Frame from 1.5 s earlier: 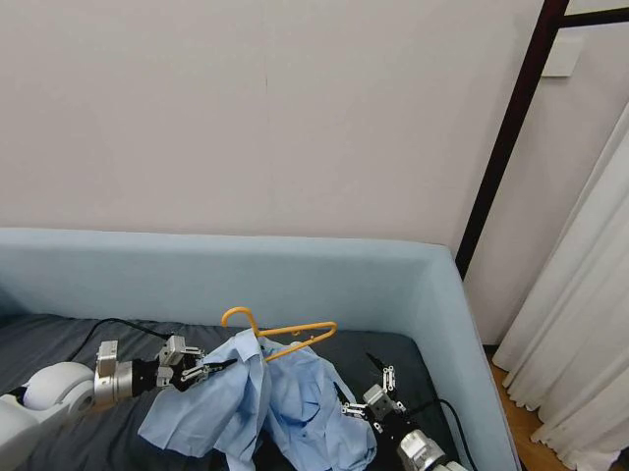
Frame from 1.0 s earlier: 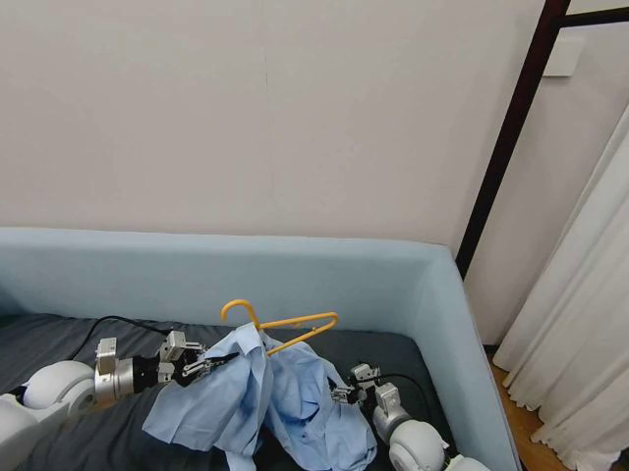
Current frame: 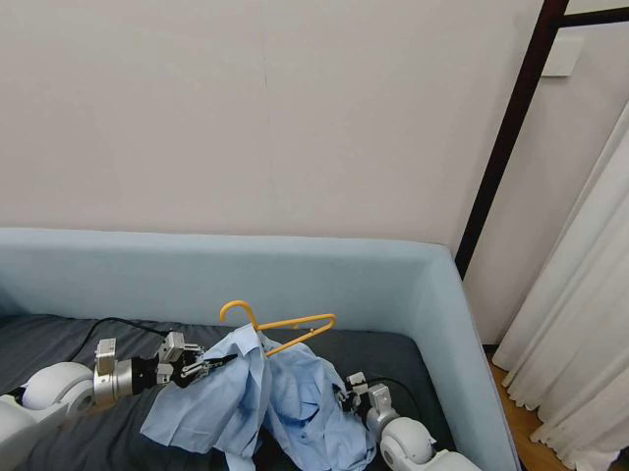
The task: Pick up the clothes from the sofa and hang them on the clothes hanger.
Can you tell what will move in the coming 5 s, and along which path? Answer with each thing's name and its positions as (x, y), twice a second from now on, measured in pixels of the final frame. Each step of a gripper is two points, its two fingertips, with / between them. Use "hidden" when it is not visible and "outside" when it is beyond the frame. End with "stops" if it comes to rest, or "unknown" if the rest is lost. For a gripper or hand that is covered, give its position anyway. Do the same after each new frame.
light blue shirt: (261, 402) (262, 400) (263, 399) (265, 394) (268, 387) (269, 386) (272, 387) (275, 383) (292, 344) (302, 316) (312, 329)
orange clothes hanger: (262, 340) (262, 339) (261, 338) (259, 342) (256, 353) (258, 358) (266, 358) (289, 336) (289, 281) (296, 249) (306, 262)
robot's left gripper: (232, 352)/(233, 355) (231, 350)/(232, 352) (230, 346)/(231, 348) (231, 355)/(232, 357) (228, 360)/(229, 363) (228, 366)/(229, 368) (239, 366)/(240, 368) (260, 347)/(261, 349) (261, 287)/(262, 289) (270, 257)/(271, 259) (279, 274)/(279, 276)
robot's right gripper: (345, 381)/(335, 385) (338, 389)/(338, 389) (353, 371)/(353, 371) (369, 340)/(368, 340) (373, 312)/(373, 312) (375, 294)/(375, 294) (357, 295)/(357, 295) (347, 301)/(347, 301) (339, 339)/(339, 339) (327, 351)/(326, 351) (324, 378)/(315, 386)

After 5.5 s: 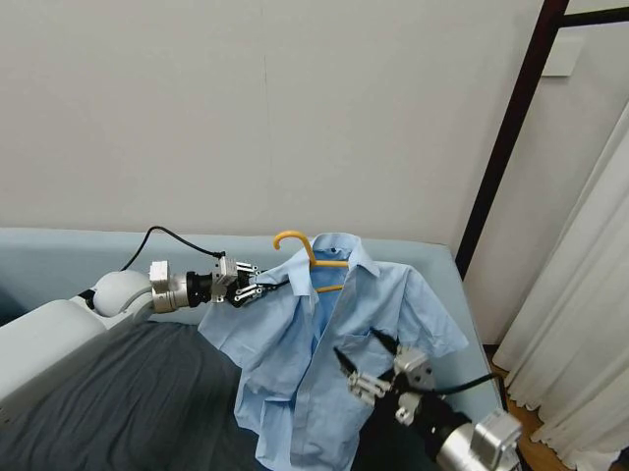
light blue shirt: (321, 342) (315, 351) (311, 354) (311, 354) (313, 354) (322, 351) (332, 348) (338, 348) (337, 347) (326, 349) (330, 362)
orange clothes hanger: (316, 274) (320, 287) (321, 291) (321, 294) (320, 295) (317, 295) (322, 295) (326, 296) (323, 293) (312, 293) (313, 307)
robot's left gripper: (286, 277)/(287, 280) (290, 291)/(291, 294) (291, 291)/(291, 294) (291, 292)/(291, 295) (290, 296)/(290, 298) (291, 298)/(291, 299) (294, 298)/(294, 299) (297, 300)/(297, 300) (297, 297)/(297, 297) (285, 295)/(285, 296) (290, 307)/(290, 308)
robot's right gripper: (376, 329)/(342, 346) (400, 271)/(354, 279) (388, 287)/(345, 294) (375, 292)/(352, 296) (366, 299)/(366, 299) (365, 285)/(365, 286) (355, 294)/(355, 294) (342, 300)/(342, 300) (340, 312)/(328, 328) (384, 313)/(348, 346) (387, 284)/(357, 323)

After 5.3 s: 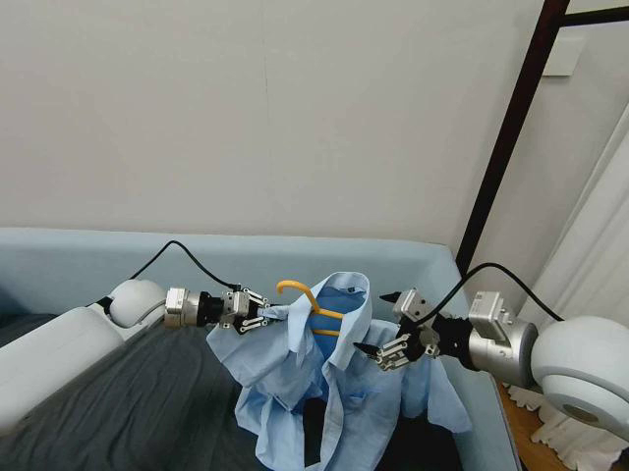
light blue shirt: (335, 370) (336, 378) (336, 381) (335, 382) (336, 378) (339, 372) (345, 365) (349, 359) (349, 355) (346, 356) (343, 357)
orange clothes hanger: (316, 317) (313, 328) (313, 332) (311, 332) (316, 322) (329, 310) (346, 295) (357, 285) (360, 280) (352, 281) (344, 283)
robot's left gripper: (293, 313)/(293, 314) (290, 323)/(290, 324) (291, 327)/(291, 328) (288, 330)/(288, 331) (280, 292)/(282, 313) (256, 263)/(272, 306) (266, 275)/(295, 312) (282, 293)/(319, 311) (251, 297)/(285, 308) (247, 274)/(281, 290) (260, 279)/(293, 302)
robot's right gripper: (382, 300)/(358, 342) (378, 323)/(363, 353) (368, 347)/(365, 355) (362, 357)/(361, 358) (366, 345)/(366, 347) (379, 342)/(379, 343) (391, 325)/(390, 326) (387, 322)/(386, 322) (390, 315)/(389, 315) (381, 314)/(380, 315) (376, 317)/(375, 318)

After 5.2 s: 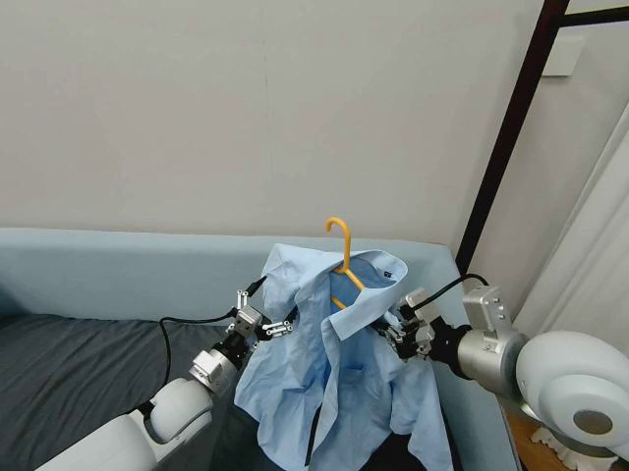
light blue shirt: (342, 357) (341, 358) (341, 360) (339, 362) (334, 363) (329, 363) (322, 364) (327, 366) (332, 366) (335, 364) (336, 363)
orange clothes hanger: (341, 284) (340, 285) (340, 287) (338, 293) (331, 299) (322, 305) (316, 310) (322, 305) (327, 300) (333, 293) (334, 292)
robot's left gripper: (268, 280)/(299, 302) (279, 281)/(296, 293) (282, 284)/(282, 284) (263, 258)/(264, 258) (255, 251)/(255, 251) (242, 240)/(258, 253) (208, 228)/(241, 250) (220, 232)/(251, 259) (227, 241)/(255, 275) (256, 281)/(287, 313) (268, 284)/(294, 298)
robot's right gripper: (374, 322)/(374, 322) (374, 324)/(373, 325) (373, 327)/(373, 328) (374, 332)/(373, 332) (368, 337)/(367, 338) (364, 346)/(363, 347) (358, 354)/(357, 355) (359, 352)/(358, 353) (365, 341)/(364, 342) (370, 334)/(370, 335) (368, 330)/(367, 331)

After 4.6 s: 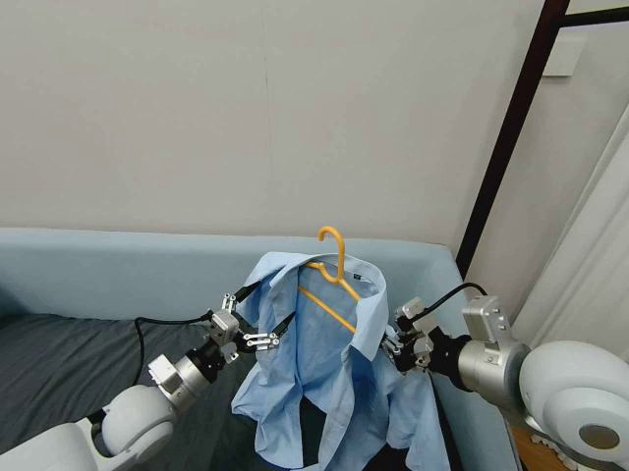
light blue shirt: (336, 363) (336, 363) (336, 365) (335, 364) (332, 356) (336, 359) (340, 360) (346, 352) (359, 333) (416, 313) (494, 296)
orange clothes hanger: (334, 291) (334, 292) (334, 294) (333, 296) (330, 292) (331, 290) (337, 286) (347, 278) (371, 243) (434, 206) (536, 179)
robot's left gripper: (258, 284)/(290, 313) (272, 286)/(294, 297) (286, 290)/(289, 291) (277, 275)/(278, 275) (250, 225)/(250, 225) (295, 251)/(295, 251) (304, 276)/(304, 276) (297, 295)/(308, 303) (264, 330)/(297, 346) (234, 364)/(276, 374) (239, 375)/(283, 383)
robot's right gripper: (370, 333)/(369, 334) (368, 330)/(367, 331) (368, 334)/(367, 335) (369, 337)/(368, 338) (367, 334)/(366, 335) (365, 331)/(364, 332) (371, 325)/(370, 325) (375, 321)/(374, 322) (397, 288)/(396, 289) (454, 240)/(452, 240) (571, 225)/(570, 225)

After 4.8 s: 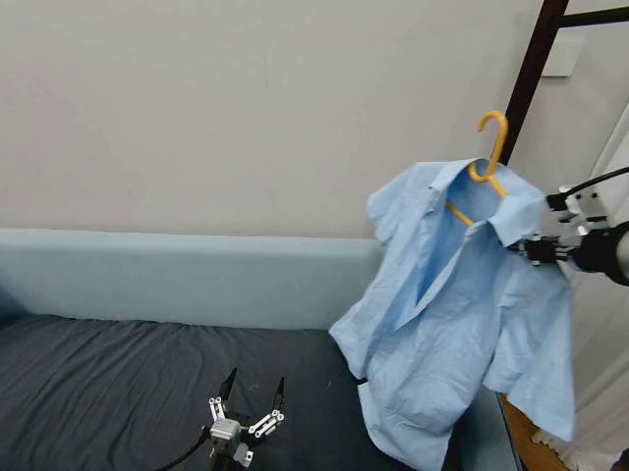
light blue shirt: (462, 305) (531, 286) (544, 277) (551, 265) (558, 244) (553, 181) (544, 166) (540, 168) (540, 178) (519, 189) (507, 192)
orange clothes hanger: (479, 192) (601, 165) (619, 161) (621, 151) (614, 139) (594, 99) (583, 64) (585, 52) (601, 54) hidden hidden
robot's left gripper: (236, 371)/(280, 380) (242, 386)/(286, 394) (217, 401)/(263, 402) (219, 396)/(266, 398) (223, 397)/(270, 400) (225, 398)/(273, 400) (225, 399)/(273, 400) (227, 402)/(276, 404) (231, 402)/(279, 404) (223, 404)/(271, 405) (220, 408)/(269, 409)
robot's right gripper: (510, 239)/(509, 239) outside outside outside (626, 169)/(624, 169) (618, 132)/(616, 133) (586, 99)/(585, 99) (590, 97)/(588, 97) (599, 101)/(598, 101) (568, 93)/(566, 93) (558, 91)/(557, 91)

